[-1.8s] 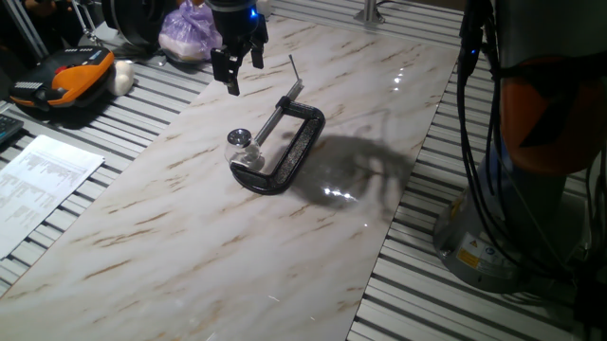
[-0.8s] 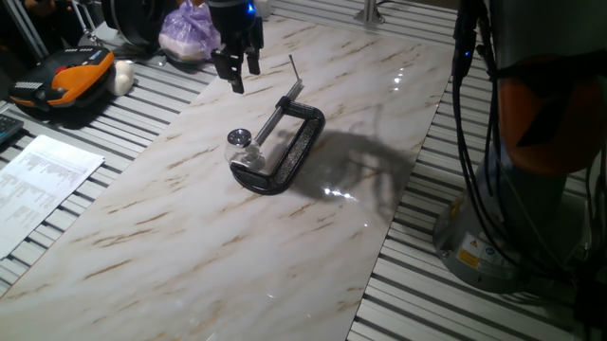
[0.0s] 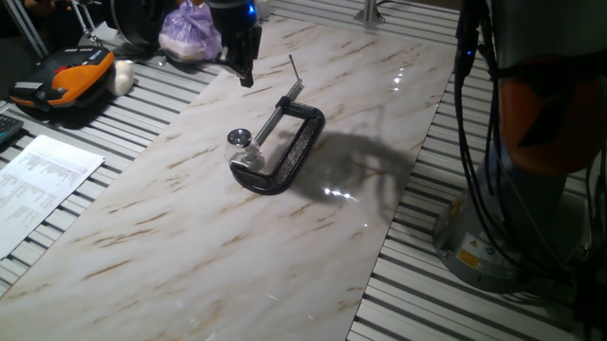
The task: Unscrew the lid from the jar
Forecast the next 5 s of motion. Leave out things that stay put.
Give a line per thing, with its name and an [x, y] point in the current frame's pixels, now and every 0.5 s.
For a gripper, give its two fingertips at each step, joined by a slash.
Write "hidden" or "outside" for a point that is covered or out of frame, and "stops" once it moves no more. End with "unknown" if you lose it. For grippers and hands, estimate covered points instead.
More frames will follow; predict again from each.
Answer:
gripper: [246, 85]/[248, 83] [247, 85]/[247, 85] [244, 95]/[244, 95] [237, 102]/[237, 102] [231, 108]/[231, 108] [230, 114]/[230, 114] [230, 116]/[230, 116] [229, 118]/[229, 118] [224, 114]/[224, 114] stops

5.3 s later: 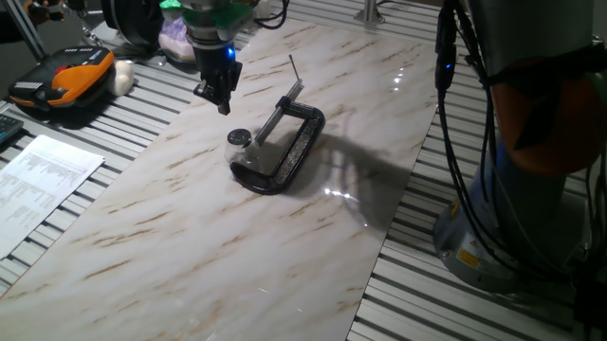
gripper: [224, 111]/[224, 111] [224, 111]/[224, 111] [224, 111]/[224, 111] [224, 111]/[224, 111] [227, 114]/[227, 114] [230, 122]/[230, 122] [231, 123]/[231, 123] [229, 126]/[234, 122] [223, 129]/[239, 118] [222, 127]/[241, 117] [227, 122]/[240, 116]

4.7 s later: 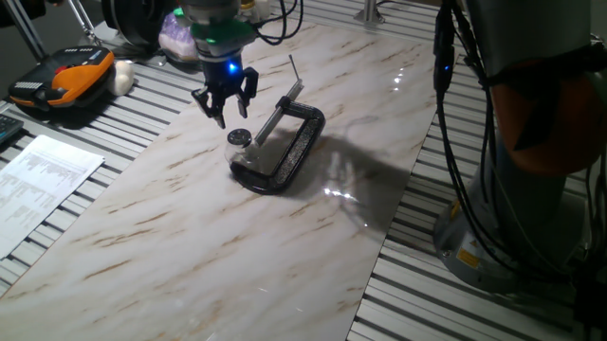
gripper: [222, 125]/[242, 116] [228, 121]/[241, 116] [228, 119]/[250, 114] [228, 119]/[250, 116] [228, 118]/[250, 117] [233, 118]/[246, 119] [234, 117]/[246, 120] [236, 117]/[248, 119] [234, 116]/[246, 118] [231, 119]/[244, 122] [233, 121]/[246, 123]

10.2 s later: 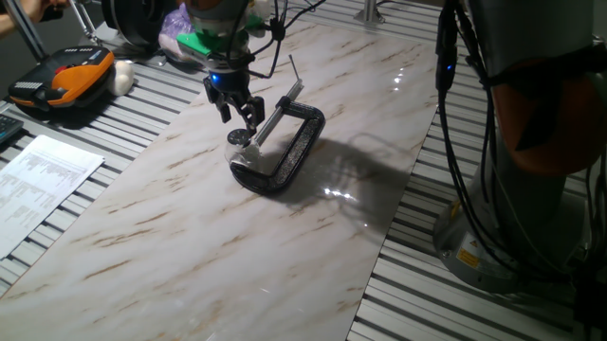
gripper: [228, 120]/[251, 133] [226, 125]/[249, 138] [225, 128]/[247, 141] [225, 129]/[248, 141] [226, 130]/[249, 142] [228, 131]/[251, 143] stops

